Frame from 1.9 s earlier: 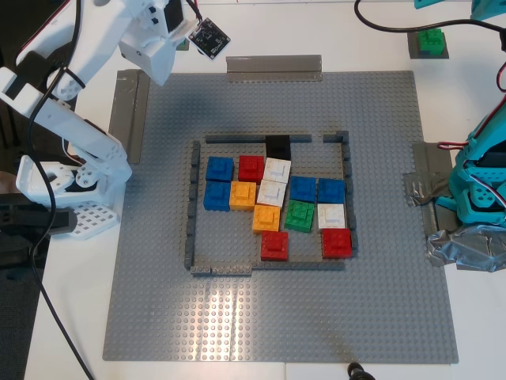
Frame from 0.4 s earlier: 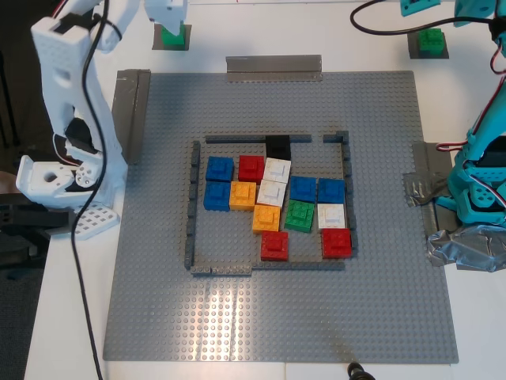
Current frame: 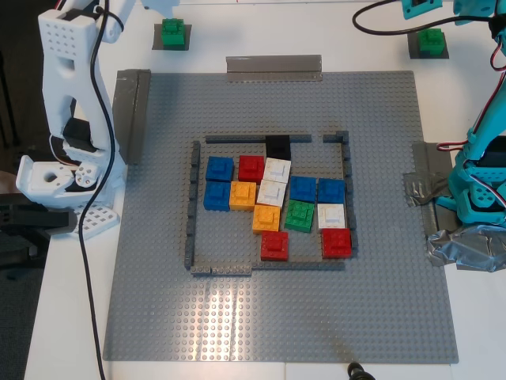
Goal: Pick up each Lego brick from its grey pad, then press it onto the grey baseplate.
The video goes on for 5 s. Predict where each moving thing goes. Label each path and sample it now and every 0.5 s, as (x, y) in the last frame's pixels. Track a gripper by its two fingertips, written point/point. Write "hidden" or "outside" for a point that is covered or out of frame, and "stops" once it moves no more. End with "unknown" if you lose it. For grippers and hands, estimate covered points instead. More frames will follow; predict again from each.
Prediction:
green Lego brick: (173, 32) (173, 32) (173, 32) (172, 32) (181, 36) (197, 42) (206, 45) hidden hidden hidden hidden
robot's left gripper: (454, 22)/(454, 17) (446, 37)/(443, 22) (431, 29)/(428, 15) (430, 37)/(426, 22) (428, 36)/(425, 22) (430, 40)/(426, 26) (432, 47)/(429, 32) (434, 47)/(431, 33) (434, 44)/(431, 30) (434, 41)/(433, 33) (434, 41)/(433, 35)
robot's right gripper: (172, 19)/(172, 19) (174, 31)/(175, 18) (175, 34)/(176, 22) (175, 34)/(175, 27) (174, 27)/(175, 21) (188, 25)/(191, 18) (202, 72)/(209, 68) (214, 116)/(222, 115) (213, 138)/(221, 138) (207, 149)/(215, 149) (207, 160)/(215, 160)

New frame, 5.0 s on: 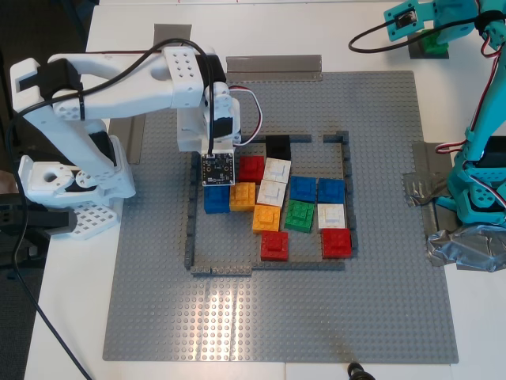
green Lego brick: (434, 42) (432, 33) hidden hidden hidden (335, 228) (327, 242) (320, 251) (315, 250) (311, 247) (307, 243)
robot's left gripper: (434, 41)/(433, 35) (431, 29)/(428, 23) (390, 33)/(384, 28) (350, 104)/(342, 101) (337, 187)/(329, 185) (344, 232)/(336, 231) (320, 249)/(311, 248) (317, 255)/(309, 254) (311, 257)/(303, 256) (300, 243)/(292, 241) (304, 243)/(296, 241)
robot's right gripper: (207, 160)/(215, 160) (205, 162)/(213, 163) (206, 162)/(216, 162) (207, 161)/(220, 160) (211, 147)/(227, 144) (200, 109)/(205, 107) (181, 72)/(181, 71) (177, 67)/(177, 66) (179, 60)/(179, 60) (183, 64)/(183, 64) (187, 60)/(187, 60)

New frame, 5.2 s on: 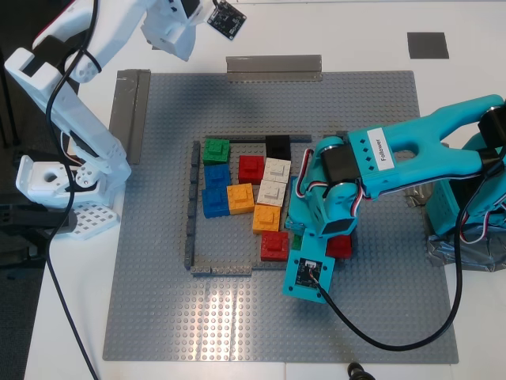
robot's left gripper: (304, 243)/(296, 241) (306, 246)/(298, 244) (305, 247)/(297, 245) (309, 247)/(295, 245) (310, 238)/(295, 234) (319, 126)/(308, 115) (390, 37)/(390, 36) (421, 35)/(421, 35) (430, 26)/(430, 26) (455, 15)/(455, 15) (468, 18)/(468, 18)

